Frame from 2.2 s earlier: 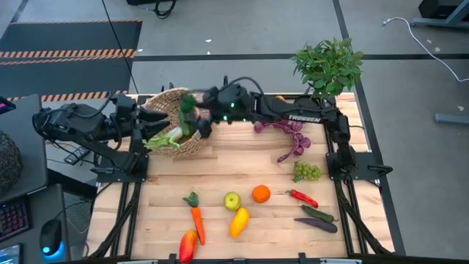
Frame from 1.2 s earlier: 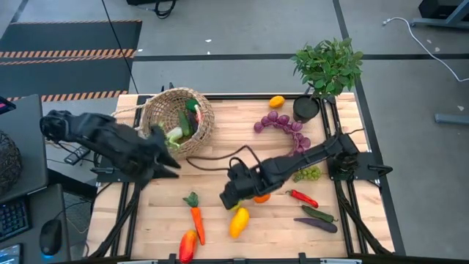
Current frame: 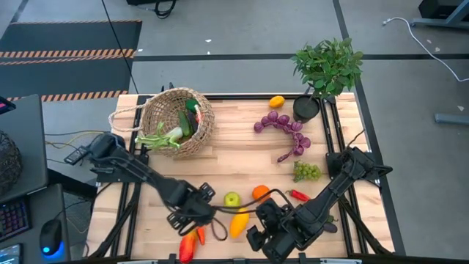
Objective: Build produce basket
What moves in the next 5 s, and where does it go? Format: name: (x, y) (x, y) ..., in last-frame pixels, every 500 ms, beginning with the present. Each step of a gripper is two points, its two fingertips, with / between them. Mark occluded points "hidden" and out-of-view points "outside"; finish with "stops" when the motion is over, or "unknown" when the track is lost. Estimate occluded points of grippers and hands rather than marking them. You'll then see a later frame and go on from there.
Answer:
orange carrot: (196, 218) (196, 218) (196, 218) (192, 199) (186, 175) (179, 148) (170, 115) stops
robot's left gripper: (203, 204)/(190, 217) (204, 213)/(189, 223) (202, 212)/(189, 222) (193, 210)/(189, 215) (191, 184)/(189, 191) (175, 137)/(177, 144) (161, 108)/(168, 114) (159, 111)/(169, 119) (171, 150)/(176, 157) (175, 182)/(180, 190) (174, 201)/(178, 209)
robot's right gripper: (249, 231)/(265, 220) (257, 240)/(272, 229) (259, 242)/(274, 231) (260, 243)/(275, 232) (261, 240)/(276, 229) (258, 235)/(272, 224) (250, 214)/(266, 204) (244, 202)/(260, 191) (254, 220)/(268, 208) (265, 231)/(280, 219) (270, 232)/(286, 222)

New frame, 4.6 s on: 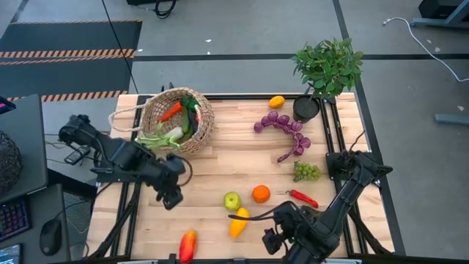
red-yellow mango: (188, 246) (188, 246) (188, 246) (188, 246) (188, 246) (188, 246) (188, 248) (195, 242) (198, 206) (184, 149) (176, 120)
robot's left gripper: (177, 187)/(181, 196) (171, 207)/(175, 214) (160, 220)/(164, 230) (171, 231)/(182, 243) (177, 245)/(192, 252) (177, 245)/(193, 251) (184, 248)/(199, 253) (193, 245)/(204, 250) (196, 206)/(206, 212) (184, 142)/(192, 149) (163, 112)/(175, 120)
robot's right gripper: (267, 230)/(282, 220) (269, 233)/(286, 224) (265, 236)/(281, 229) (269, 241)/(283, 227) (276, 243)/(283, 224) (276, 242)/(285, 222) (278, 243)/(287, 223) (281, 239)/(289, 220) (281, 238)/(289, 219) (265, 213)/(278, 198) (252, 196)/(267, 184)

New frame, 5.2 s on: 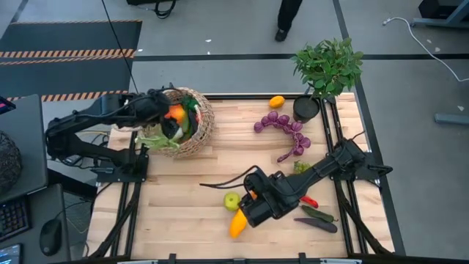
red-yellow mango: (174, 116) (185, 117) stops
robot's left gripper: (165, 109)/(177, 120) (178, 115)/(187, 126) (180, 123)/(183, 131) (204, 164)/(206, 173) (200, 163)/(199, 173) (198, 163)/(197, 174) (206, 175)/(208, 185) (194, 177)/(196, 187) (185, 174)/(187, 184) (182, 179)/(184, 188) (182, 179)/(183, 189)
robot's right gripper: (247, 195)/(262, 184) (238, 191)/(254, 182) (231, 198)/(244, 186) (231, 206)/(242, 194) (229, 204)/(240, 193) (231, 205)/(242, 195) (232, 206)/(243, 196) (227, 206)/(238, 196) (225, 205)/(234, 194) (232, 212)/(235, 195) (230, 217)/(231, 199)

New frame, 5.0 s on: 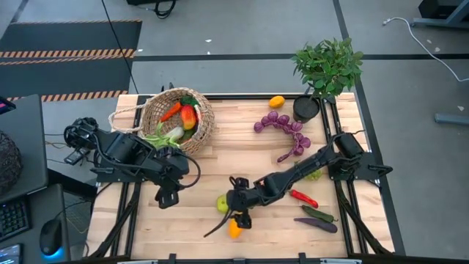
green apple: (225, 203) (225, 203) (225, 203) (225, 202) (219, 191) (203, 167) (187, 142) (184, 127) (184, 113) (184, 101) (184, 99)
robot's left gripper: (182, 179)/(183, 189) (181, 176)/(182, 186) (180, 177)/(184, 185) (185, 179)/(190, 186) (187, 178)/(190, 187) (189, 150)/(192, 158) (183, 118)/(184, 130) (171, 102)/(177, 121) (178, 98)/(186, 116) (177, 94)/(187, 110) (167, 91)/(179, 104)
robot's right gripper: (230, 217)/(231, 199) (226, 212)/(228, 193) (226, 213)/(223, 193) (225, 211)/(223, 194) (219, 202)/(220, 187) (197, 182)/(201, 168) (185, 146)/(191, 136) (183, 113)/(190, 106) (185, 103)/(192, 99) stops

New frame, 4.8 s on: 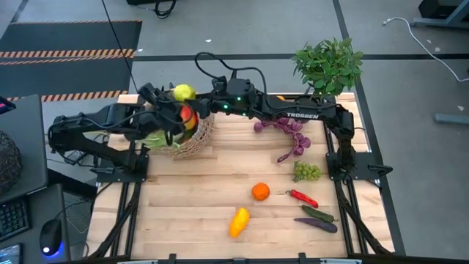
red-yellow mango: (188, 117) (188, 117) (182, 117) (176, 117) hidden (171, 117) stops
green apple: (184, 95) (183, 105) hidden hidden hidden hidden hidden hidden hidden hidden hidden
robot's left gripper: (171, 91)/(182, 104) (163, 94)/(175, 108) (155, 104)/(166, 116) (175, 105)/(184, 116) (195, 122)/(200, 132) (203, 135)/(206, 143) (203, 139)/(206, 148) stops
robot's right gripper: (185, 101)/(193, 97) (185, 105)/(193, 100) (187, 103)/(195, 98) (194, 117)/(201, 108) (226, 145)/(231, 133) (247, 182)/(252, 169) (257, 198)/(263, 186) (266, 193)/(273, 182) (264, 197)/(267, 181) (260, 201)/(262, 183) (262, 201)/(264, 184)

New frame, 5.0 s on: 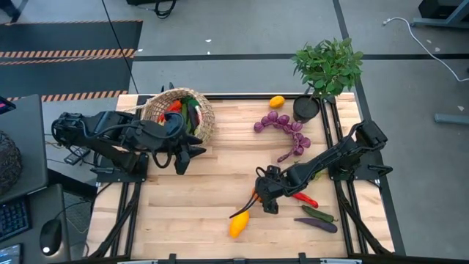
round orange fruit: (261, 194) (251, 184) (234, 162) (220, 140) (218, 135) (217, 137) (217, 138) (213, 139) (193, 126) (181, 116) (188, 122)
robot's left gripper: (202, 142)/(206, 150) (203, 141)/(206, 150) (206, 131)/(207, 147) (206, 124)/(207, 153) (215, 121)/(218, 149) (216, 123)/(219, 151) (221, 127)/(223, 155) (217, 129)/(219, 150) (192, 115)/(196, 135) (163, 102)/(173, 120) (168, 102)/(180, 121)
robot's right gripper: (262, 201)/(264, 184) (257, 196)/(262, 182) (231, 170)/(237, 159) (218, 141)/(223, 135) (217, 141)/(220, 135) (217, 143)/(220, 137) (218, 143)/(219, 136) (217, 138)/(219, 130) (217, 135)/(220, 128) (218, 136)/(221, 129) (225, 144)/(233, 136)

